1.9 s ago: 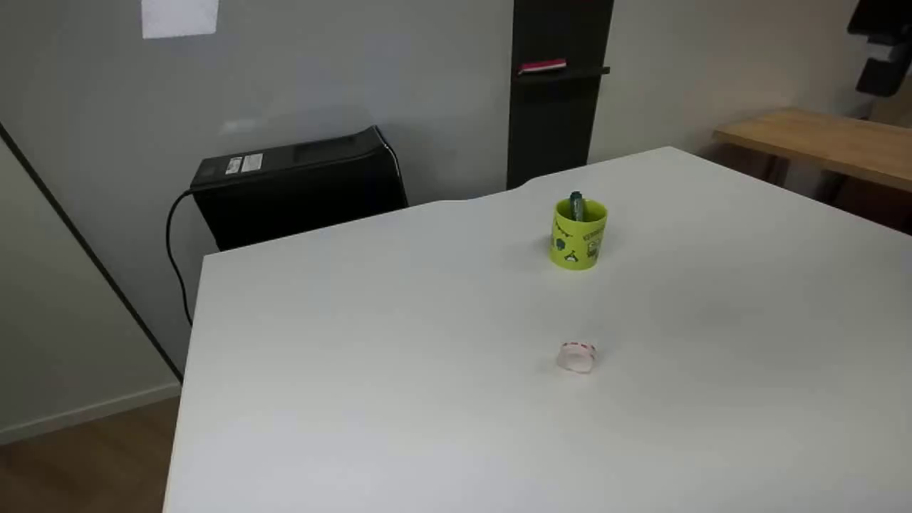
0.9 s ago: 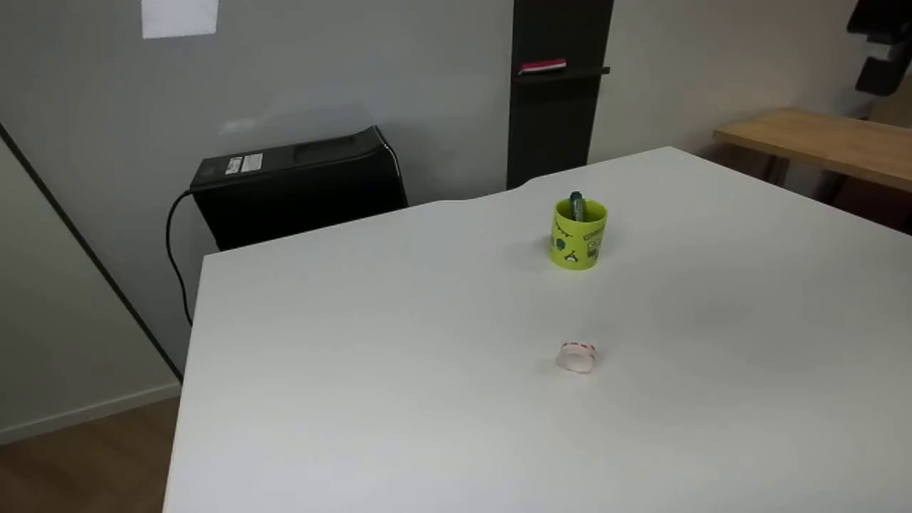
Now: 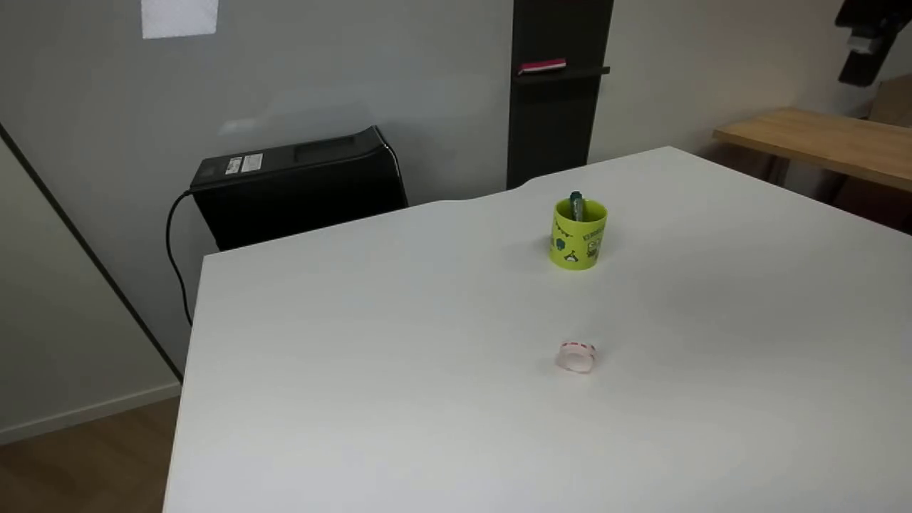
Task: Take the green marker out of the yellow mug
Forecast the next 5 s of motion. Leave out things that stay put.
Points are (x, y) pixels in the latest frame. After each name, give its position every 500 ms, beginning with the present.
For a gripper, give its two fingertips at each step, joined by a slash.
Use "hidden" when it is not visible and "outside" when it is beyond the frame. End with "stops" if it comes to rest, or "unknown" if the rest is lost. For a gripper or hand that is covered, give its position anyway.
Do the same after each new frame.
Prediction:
gripper: outside/(856, 78) (860, 35)/(795, 51) (786, 36)/(736, 44) (749, 74)/(704, 79) (694, 86)/(656, 82) (658, 100)/(621, 97) (656, 102)/(619, 100) (655, 109)/(618, 107) (648, 142)/(613, 142) (637, 169)/(601, 171) (632, 176)/(596, 178)

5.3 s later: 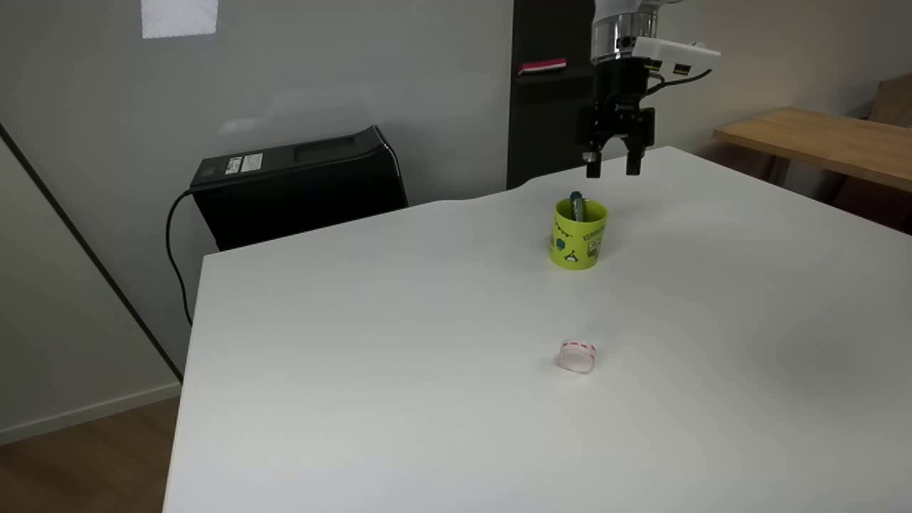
green marker: (580, 227) (580, 227) (580, 227) (580, 227) (580, 227) (580, 227) (580, 227) (580, 227) (584, 226) (596, 226) (610, 229)
yellow-green patterned mug: (577, 234) (577, 234) (577, 234) (577, 234) (577, 234) (577, 234) (577, 234) (577, 234) (579, 233) (586, 234) (600, 240)
gripper: (631, 176)/(595, 180) (631, 193)/(594, 198) (623, 194)/(585, 200) (611, 189)/(574, 198) (613, 188)/(576, 202) (614, 181)/(577, 196) (610, 178)/(573, 193) (607, 183)/(569, 198) (606, 192)/(575, 204) (602, 203)/(589, 208) (613, 206)/(601, 210)

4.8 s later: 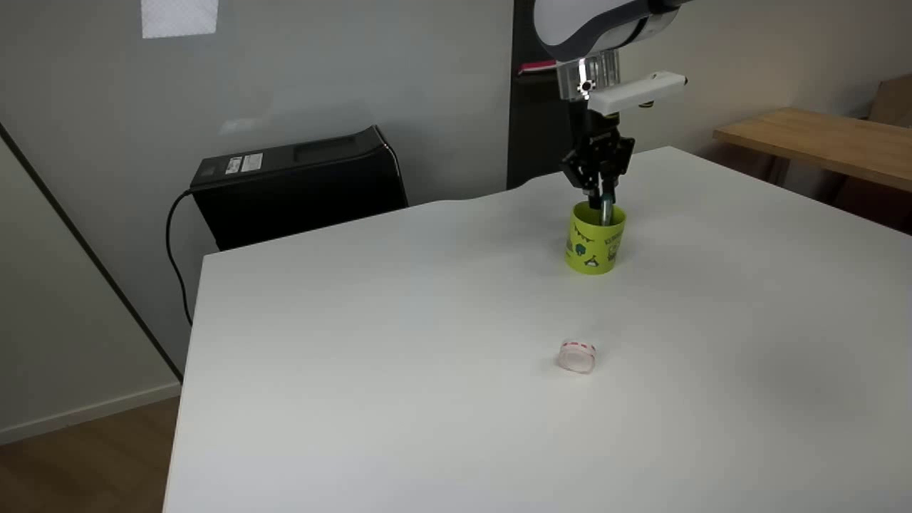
green marker: (606, 229) (615, 229) (613, 217) (612, 196) (610, 178) (602, 167) (605, 173) (627, 199) (631, 228) (622, 251) (621, 271)
gripper: (608, 204)/(596, 209) (615, 205)/(605, 209) (610, 192)/(599, 196) (610, 174)/(598, 179) (610, 154)/(598, 158) (601, 142)/(589, 145) (597, 148)/(585, 149) (629, 175)/(615, 176) (628, 202)/(615, 204) (614, 223)/(602, 226) (609, 243)/(598, 246)

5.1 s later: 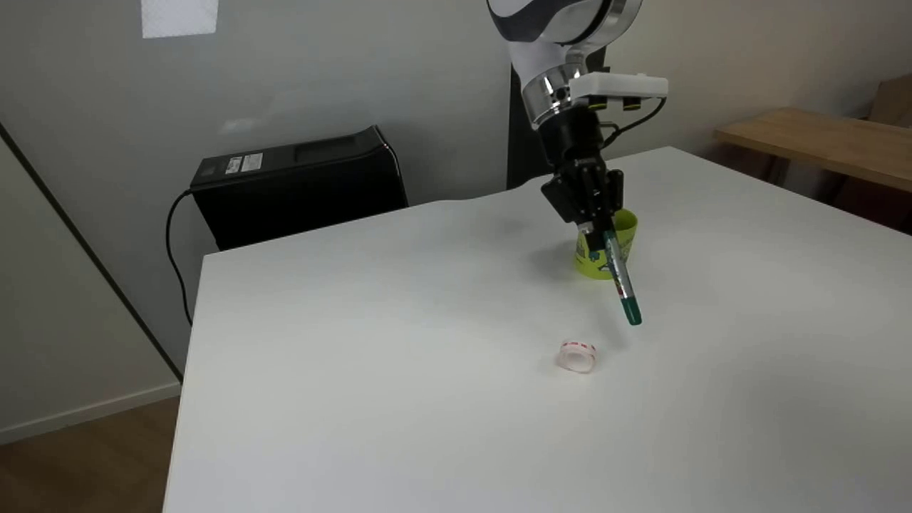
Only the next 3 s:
green marker: (621, 276) (629, 292) (622, 322) (616, 338) stops
gripper: (610, 249)/(599, 252) (615, 265)/(605, 269) (624, 268)/(604, 277) (629, 256)/(592, 274) (620, 248)/(580, 267) (582, 225)/(533, 242) (558, 202)/(509, 216)

